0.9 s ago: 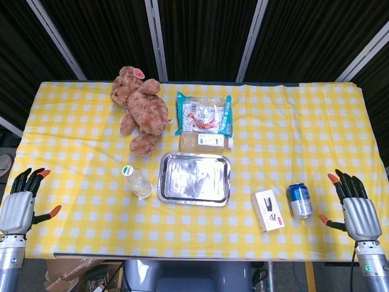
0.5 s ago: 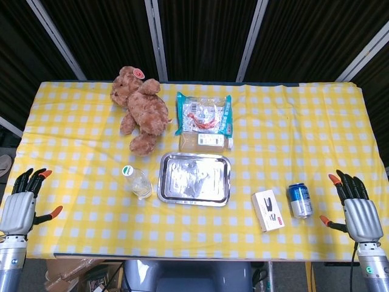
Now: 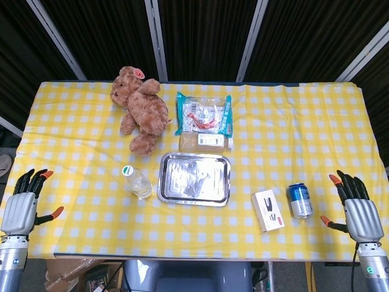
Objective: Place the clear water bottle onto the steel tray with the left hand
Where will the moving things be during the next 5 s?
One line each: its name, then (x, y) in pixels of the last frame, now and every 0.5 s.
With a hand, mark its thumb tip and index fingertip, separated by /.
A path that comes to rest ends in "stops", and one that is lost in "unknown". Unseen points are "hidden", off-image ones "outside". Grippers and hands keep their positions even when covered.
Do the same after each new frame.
clear water bottle: (138, 182) (138, 182) (138, 182) (138, 182) (137, 181) (136, 176) (130, 173) (122, 175) (131, 180) (169, 182) (165, 174)
left robot hand: (63, 207)/(53, 172) (82, 207)/(72, 171) (117, 198)/(111, 164) (135, 196)/(130, 164) (143, 191)/(139, 169) (145, 186)/(143, 167) (143, 185)/(143, 161) (134, 186)/(133, 164) (139, 191)/(137, 172) (177, 195)/(177, 174) (173, 187)/(172, 167)

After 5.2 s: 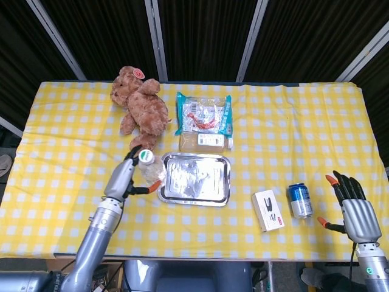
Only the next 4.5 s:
clear water bottle: (152, 169) (97, 163) (105, 166) (148, 168) (167, 168) (182, 171) (182, 173) (181, 176) stops
left robot hand: (160, 181)/(159, 161) (109, 174)/(106, 153) (116, 177)/(114, 157) (156, 179)/(155, 160) (173, 177)/(171, 160) (189, 179)/(186, 163) (188, 181)/(186, 164) (186, 194)/(182, 156) (136, 194)/(132, 157) (72, 198)/(63, 162)

